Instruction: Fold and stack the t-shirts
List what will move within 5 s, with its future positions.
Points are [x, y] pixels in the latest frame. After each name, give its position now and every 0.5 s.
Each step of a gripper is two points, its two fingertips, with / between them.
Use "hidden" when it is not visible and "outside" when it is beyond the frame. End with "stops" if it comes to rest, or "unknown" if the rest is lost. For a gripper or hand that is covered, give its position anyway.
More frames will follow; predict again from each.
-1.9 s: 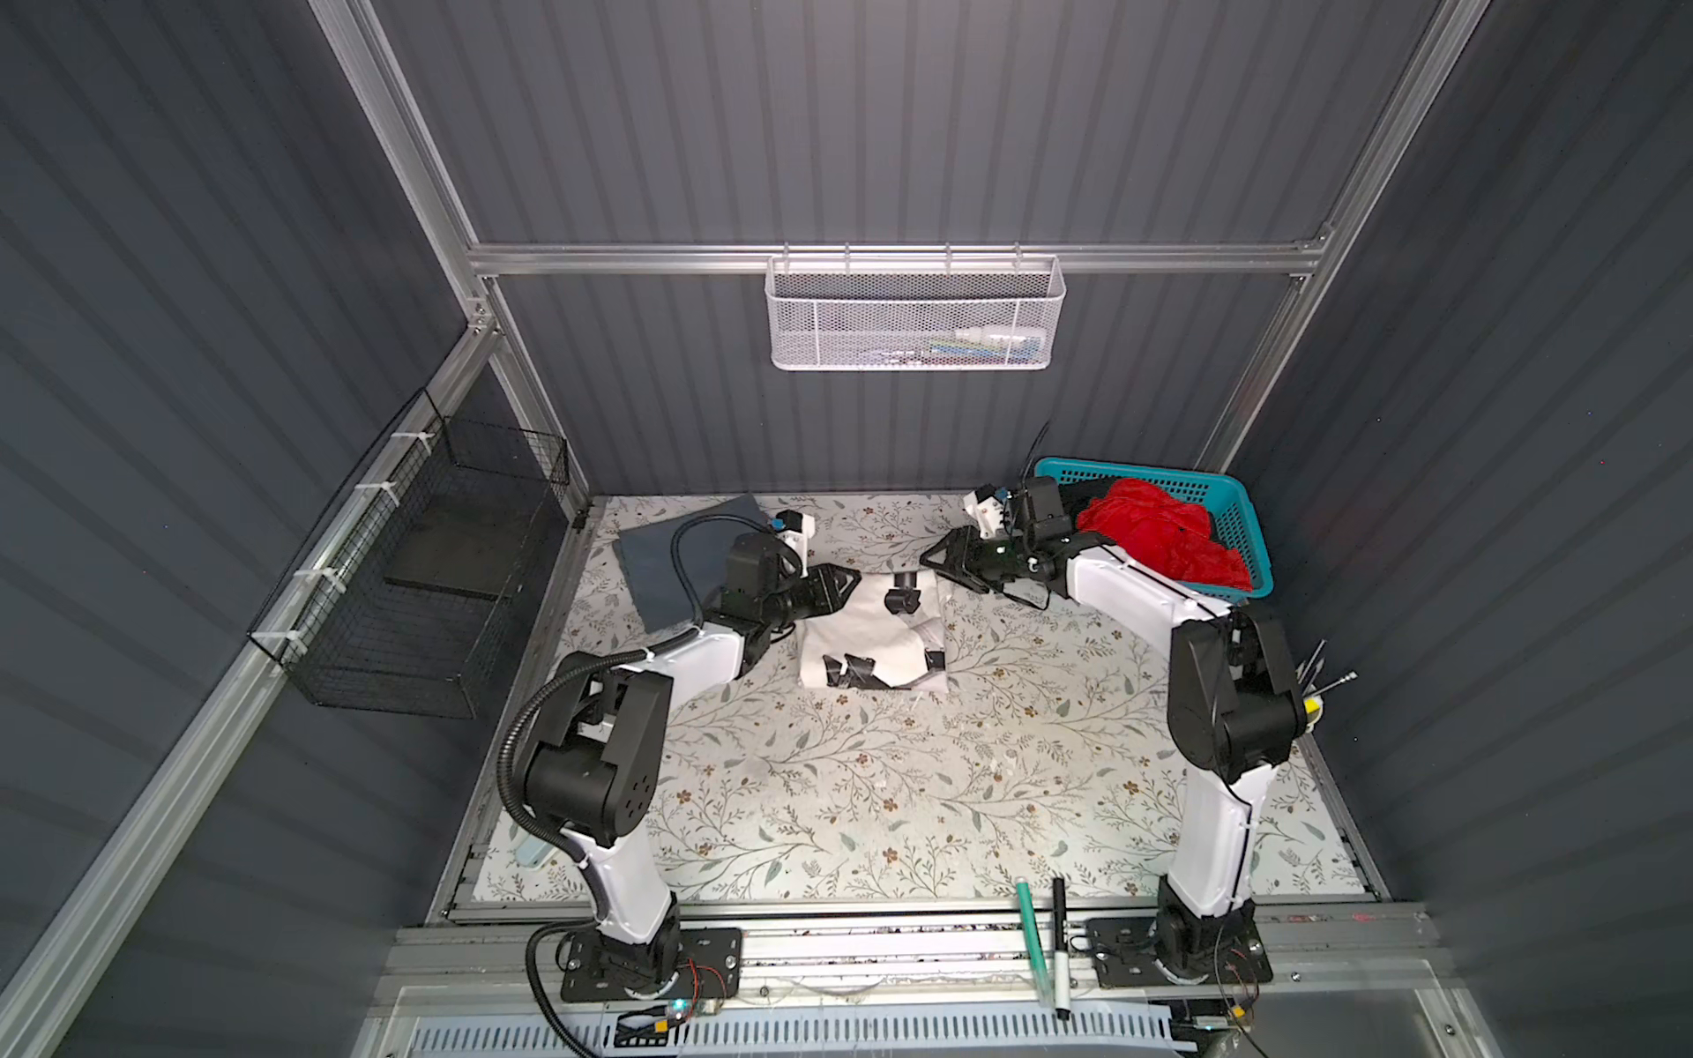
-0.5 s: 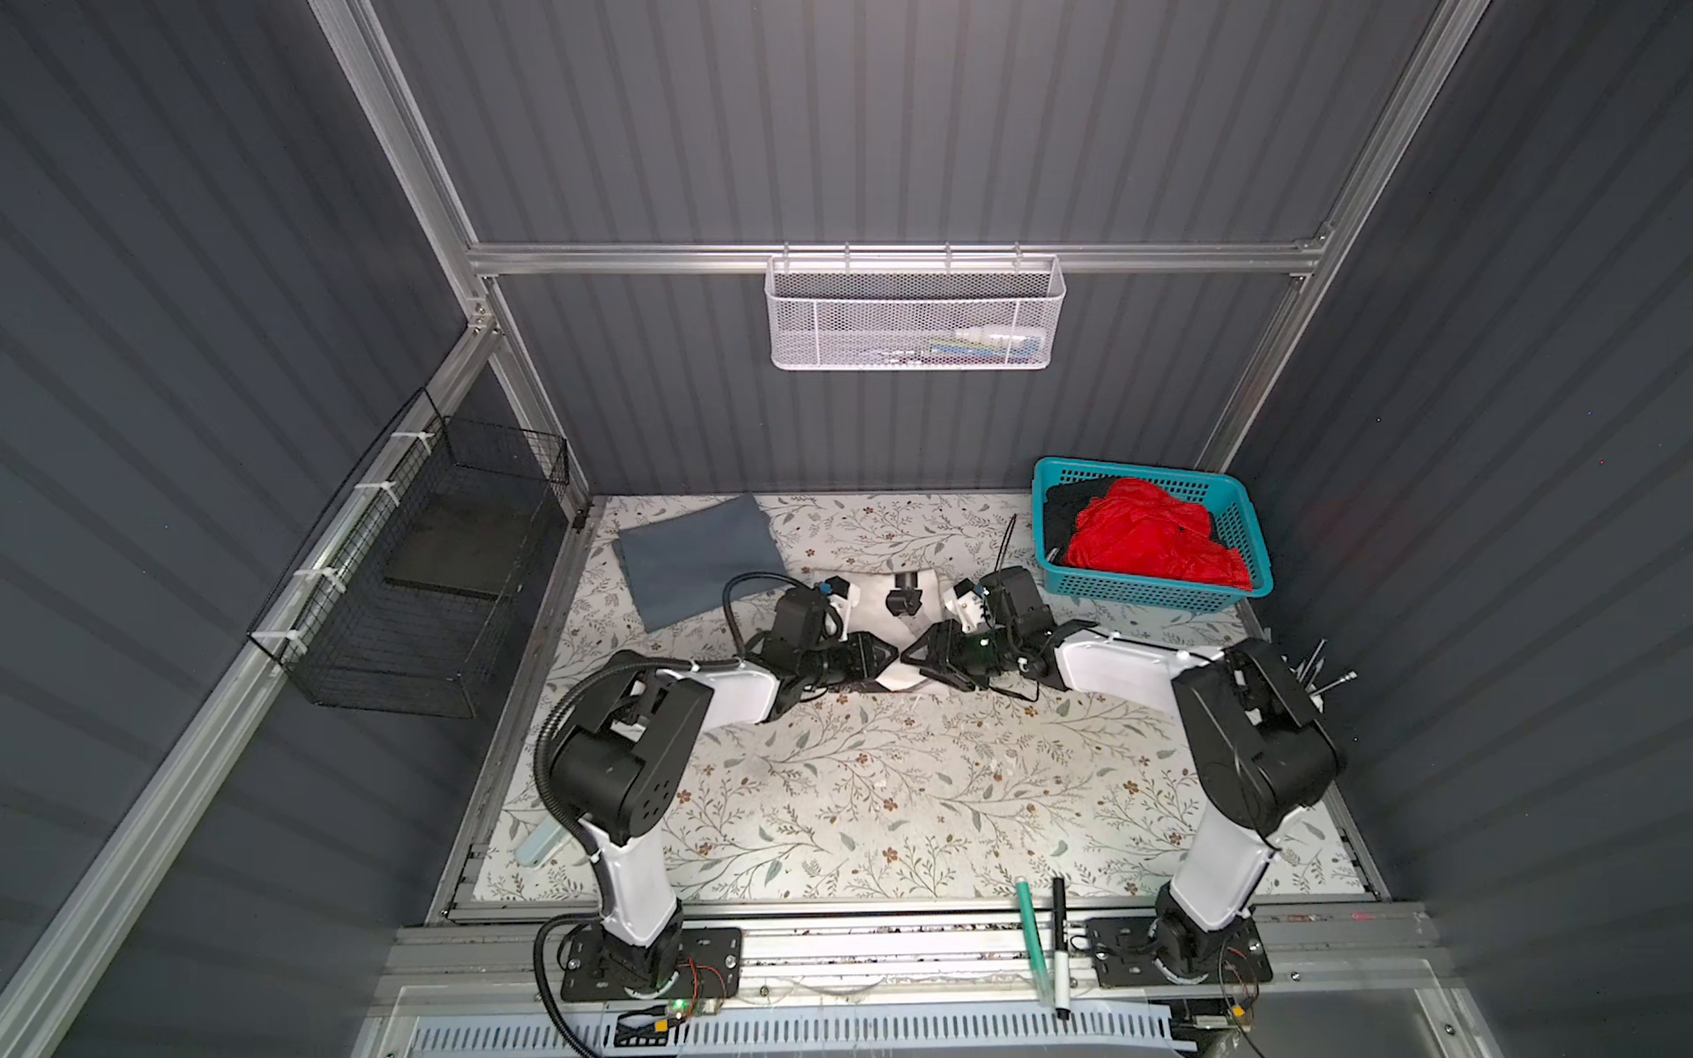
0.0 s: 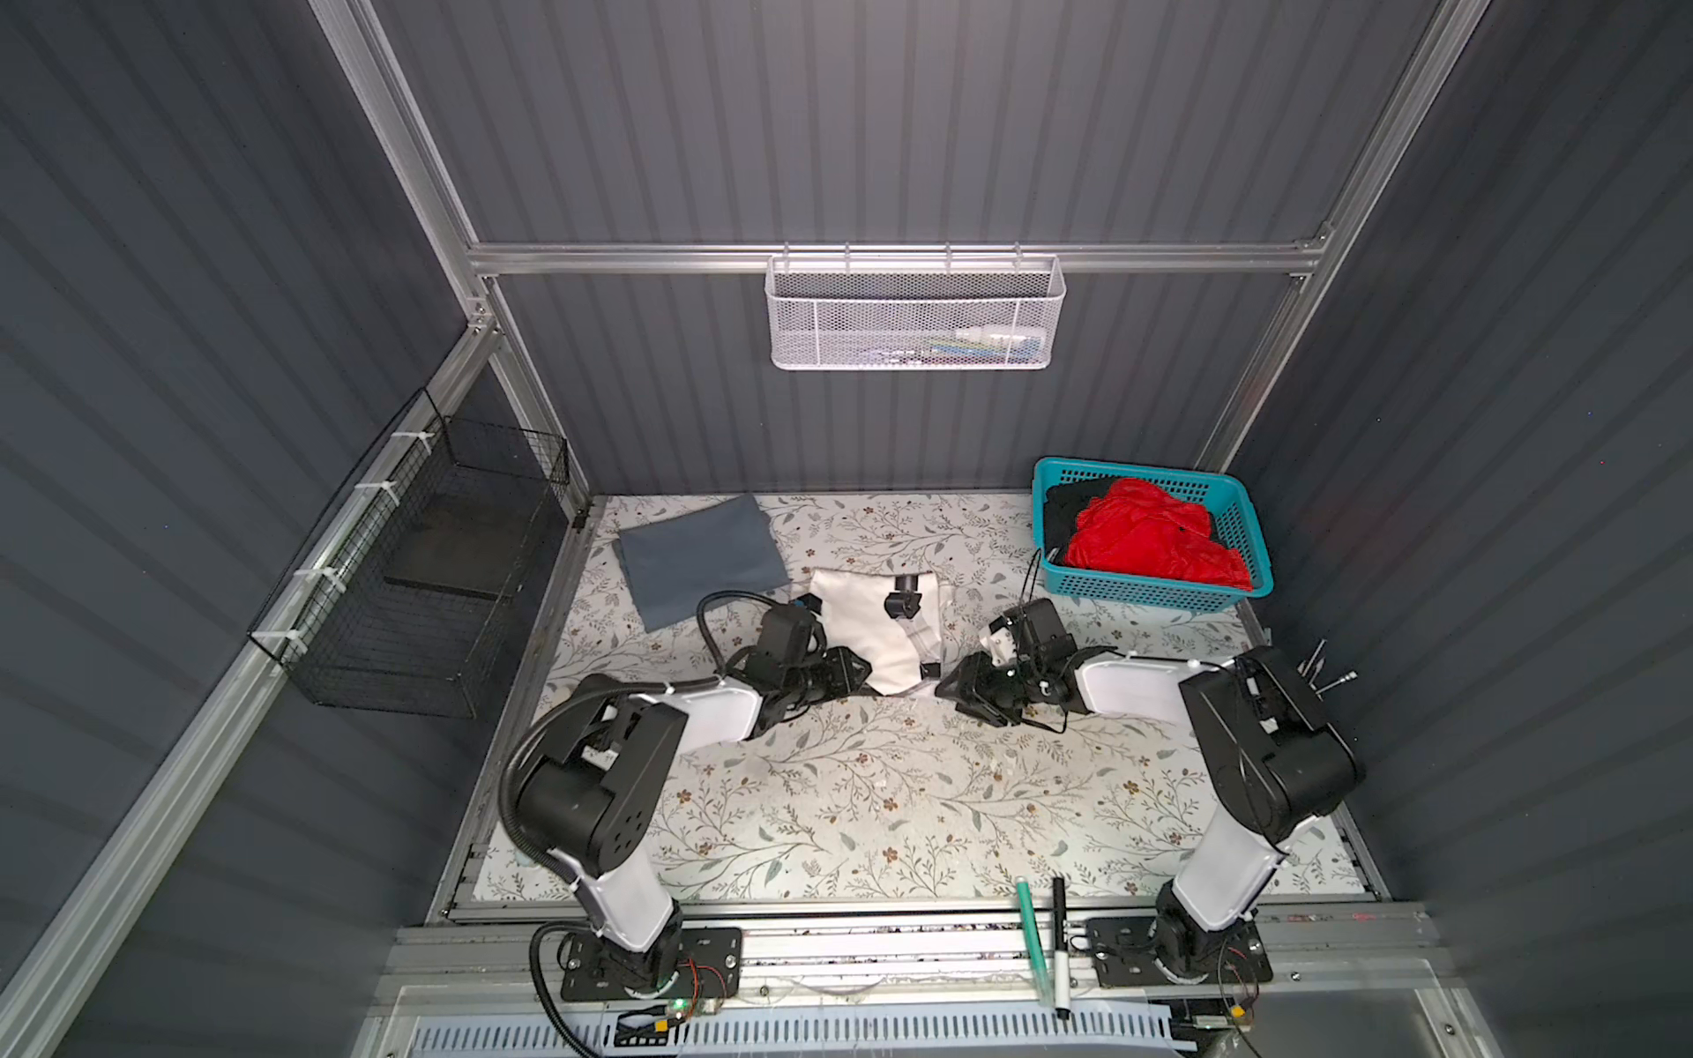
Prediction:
white t-shirt with black print: [873, 632] [868, 632] [868, 632] [868, 632] [868, 632] [868, 632] [866, 615] [849, 586] [823, 557] [796, 529] [774, 522]
left gripper: [870, 688]/[870, 667] [804, 632]/[809, 616] [788, 637]/[798, 622] [796, 635]/[809, 619] [813, 628]/[828, 614] [823, 630]/[834, 620] [824, 604]/[829, 592] [815, 566]/[819, 553] [798, 534]/[804, 522] [780, 503]/[788, 492] [758, 498]/[766, 488]
right gripper: [947, 704]/[936, 688] [928, 645]/[918, 632] [888, 624]/[887, 605] [885, 631]/[886, 610] [884, 632]/[886, 611] [885, 634]/[886, 614] [910, 649]/[904, 632] [925, 659]/[914, 643] stops

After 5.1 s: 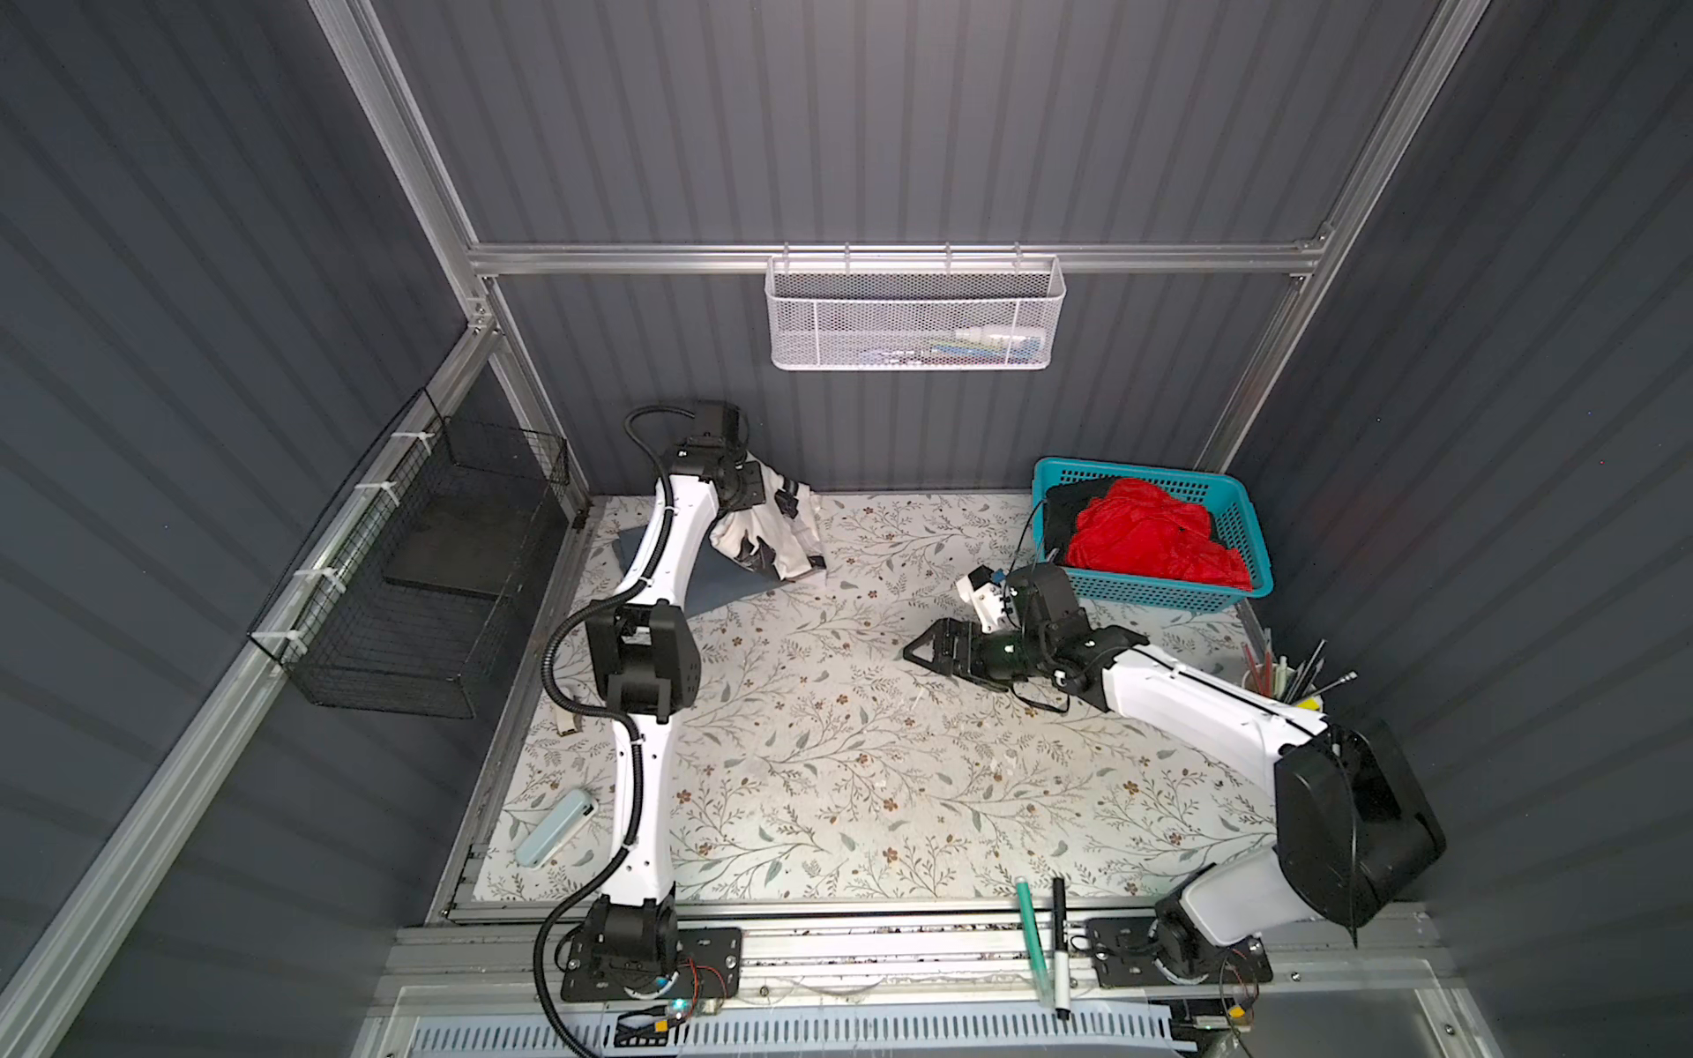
white t-shirt with black print: [770, 521] [752, 519] [732, 518] [725, 529] [718, 536] [714, 541] [710, 546] stops
left gripper: [754, 497]/[762, 487] [736, 492]/[744, 482] [714, 491]/[722, 481] [703, 511]/[711, 500] [697, 524]/[705, 514] [694, 533]/[702, 521] [691, 541]/[699, 528] [711, 540]/[718, 524] [736, 538]/[742, 518] [757, 503]/[757, 484] [759, 516]/[762, 495]
right gripper: [915, 667]/[902, 651] [914, 667]/[899, 652] [911, 667]/[897, 653] [908, 671]/[893, 658] [905, 674]/[889, 661] [899, 680]/[885, 667] [893, 686]/[879, 673] stops

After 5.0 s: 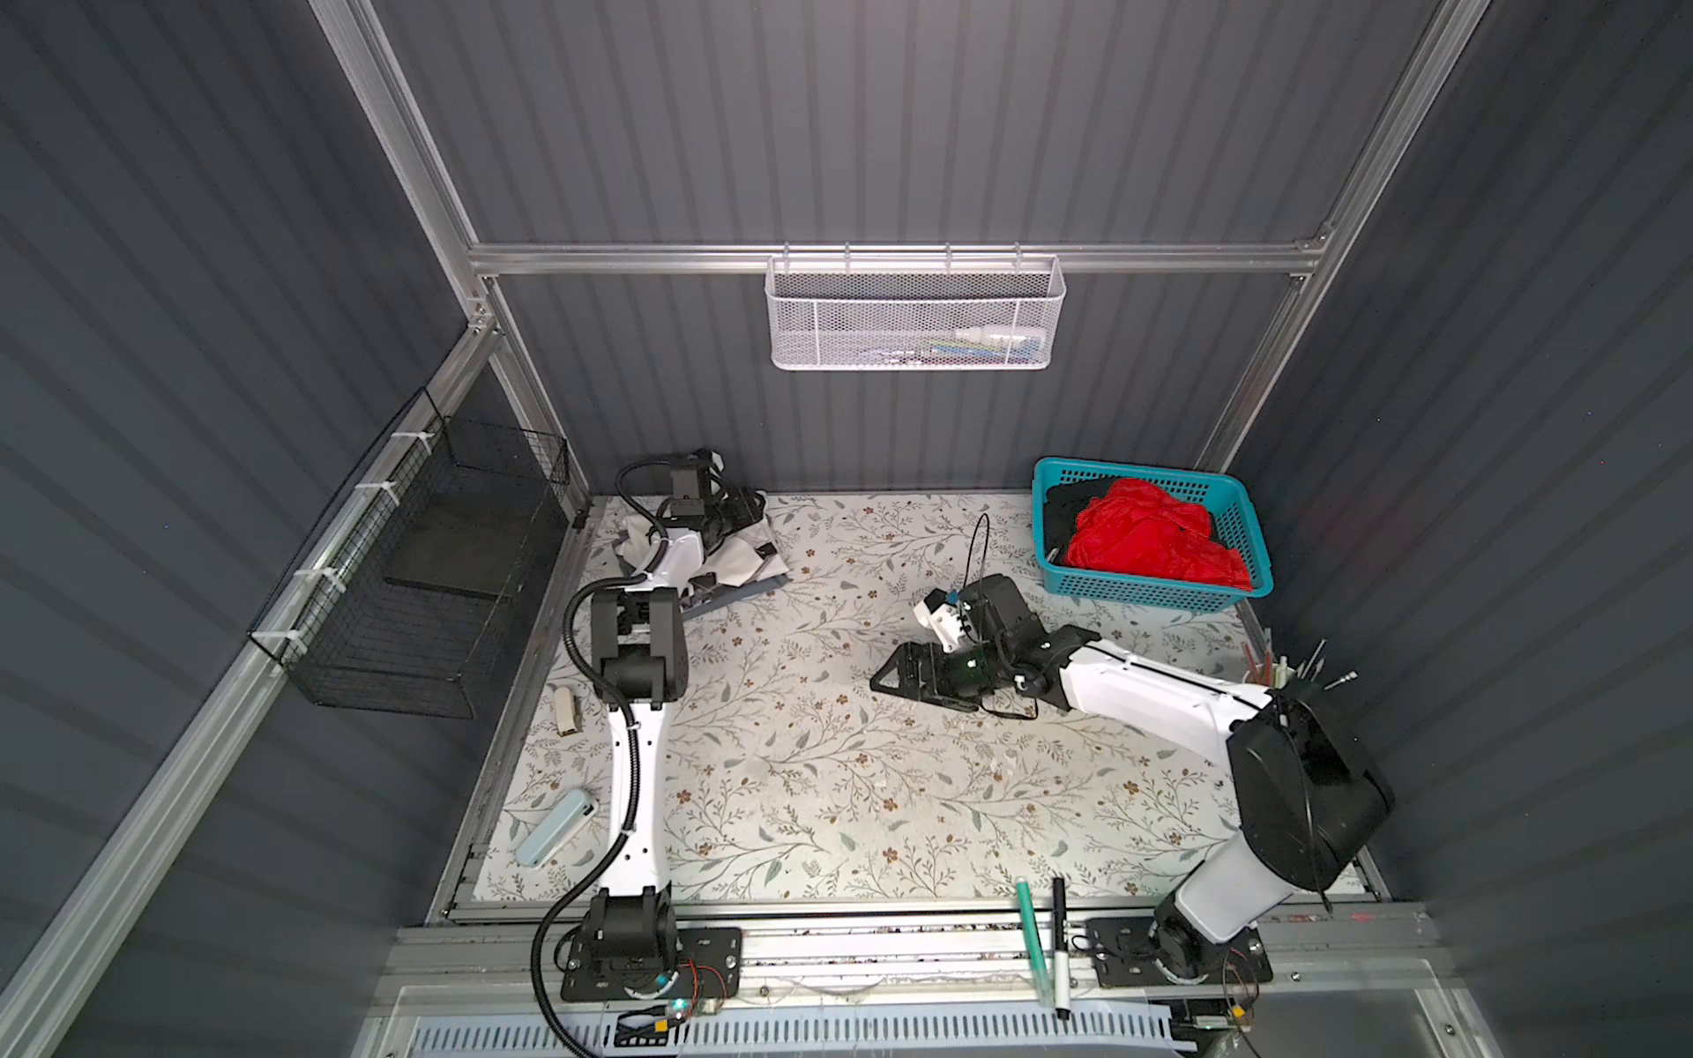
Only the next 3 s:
left gripper: [759, 516]/[762, 495] [746, 537]/[749, 516] [744, 610]/[742, 589] [712, 679]/[700, 643] [709, 684]/[697, 649] [716, 672]/[706, 644] [723, 661]/[715, 639]
right gripper: [884, 693]/[870, 682] [889, 690]/[870, 677] [902, 706]/[881, 690] [1030, 675]/[1017, 646] [1069, 666]/[1064, 632] [1080, 665]/[1080, 628] [1090, 664]/[1097, 625]

